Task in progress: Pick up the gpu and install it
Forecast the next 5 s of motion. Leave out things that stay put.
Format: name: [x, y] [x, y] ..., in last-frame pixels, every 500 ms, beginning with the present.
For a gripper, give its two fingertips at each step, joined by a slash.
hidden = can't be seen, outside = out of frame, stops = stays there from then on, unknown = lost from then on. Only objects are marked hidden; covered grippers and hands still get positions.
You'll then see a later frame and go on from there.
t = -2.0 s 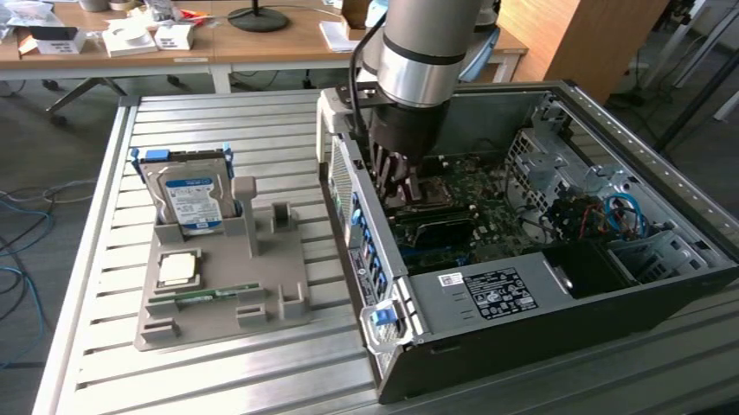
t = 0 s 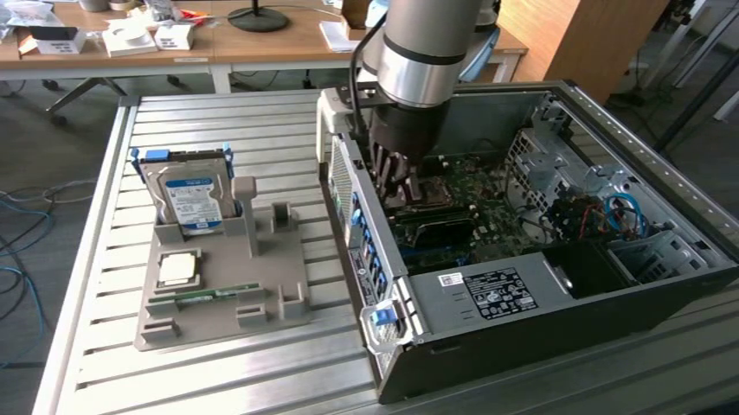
gripper: [386, 212]/[386, 213] [386, 212]/[386, 213] [386, 212]/[386, 213] [385, 211]/[385, 212] [385, 211]/[385, 212] [385, 211]/[385, 212] [385, 211]/[385, 212] [387, 211]/[387, 211] [389, 211]/[389, 211] [396, 209]/[396, 210] [406, 208]/[406, 208]

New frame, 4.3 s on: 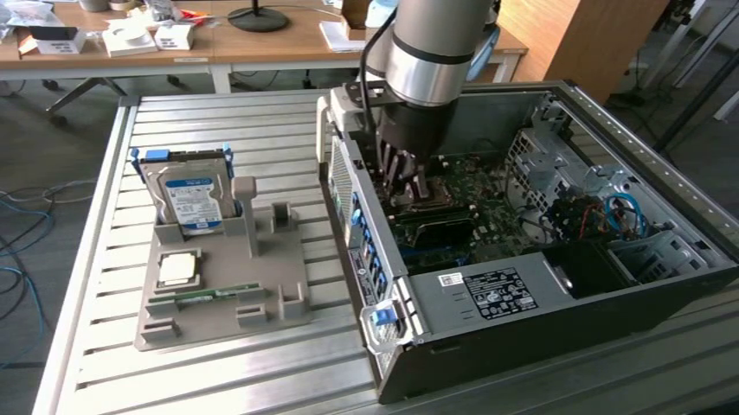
gripper: [392, 210]/[393, 210] [401, 209]/[402, 209] [414, 206]/[414, 207] [427, 204]/[427, 204] [431, 204]/[431, 204] [431, 205]/[431, 205] [431, 205]/[431, 206] [430, 209]/[430, 209] stops

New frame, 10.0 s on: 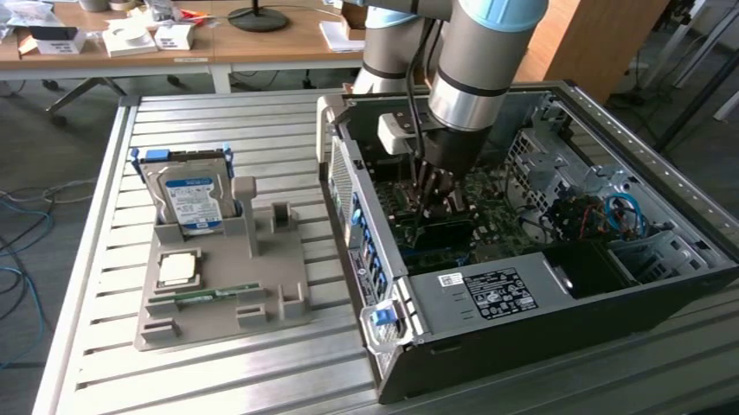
gripper: [423, 220]/[423, 221] [423, 221]/[423, 221] [423, 220]/[423, 221] [424, 217]/[424, 218] [425, 213]/[426, 213] [427, 208]/[427, 209] [429, 200]/[429, 201] [432, 193]/[432, 193] [434, 186]/[434, 186] stops

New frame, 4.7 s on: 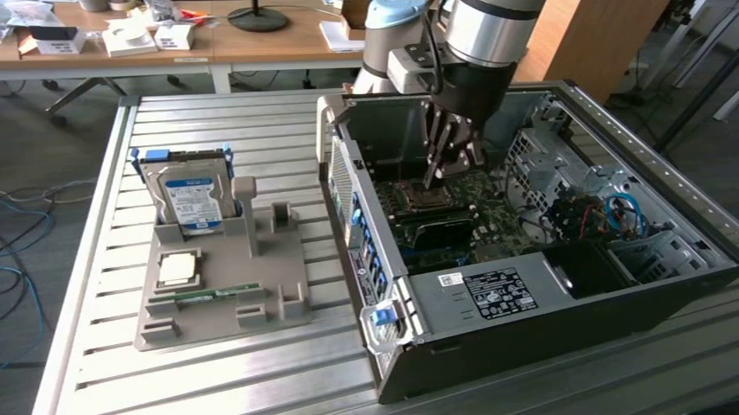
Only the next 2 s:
gripper: [434, 183]/[435, 183] [435, 183]/[436, 183] [442, 182]/[443, 182] [450, 181]/[451, 181] [451, 181]/[451, 181]

